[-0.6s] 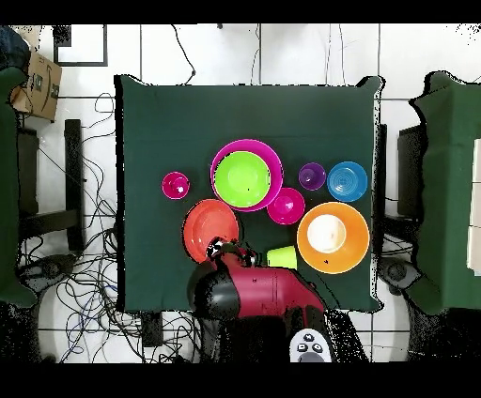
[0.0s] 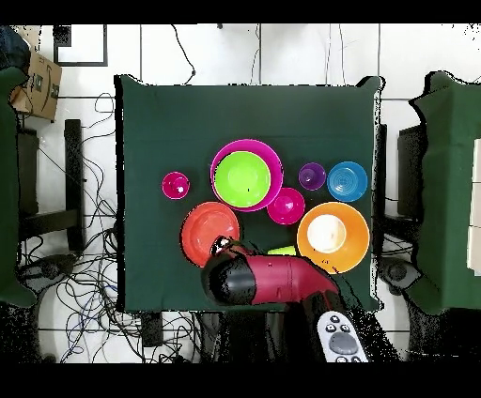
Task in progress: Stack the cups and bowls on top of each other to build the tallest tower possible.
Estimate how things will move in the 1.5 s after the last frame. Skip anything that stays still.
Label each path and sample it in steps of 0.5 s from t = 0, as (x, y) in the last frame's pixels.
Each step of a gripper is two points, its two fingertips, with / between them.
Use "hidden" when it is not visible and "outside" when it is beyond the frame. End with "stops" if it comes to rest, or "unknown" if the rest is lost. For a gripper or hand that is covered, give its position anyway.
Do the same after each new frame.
red-orange plastic plate: (210, 234) (203, 242) (196, 253) (197, 257)
gripper: (237, 244)/(237, 244) (228, 250)/(228, 250) (221, 259)/(221, 259) (223, 262)/(223, 262)

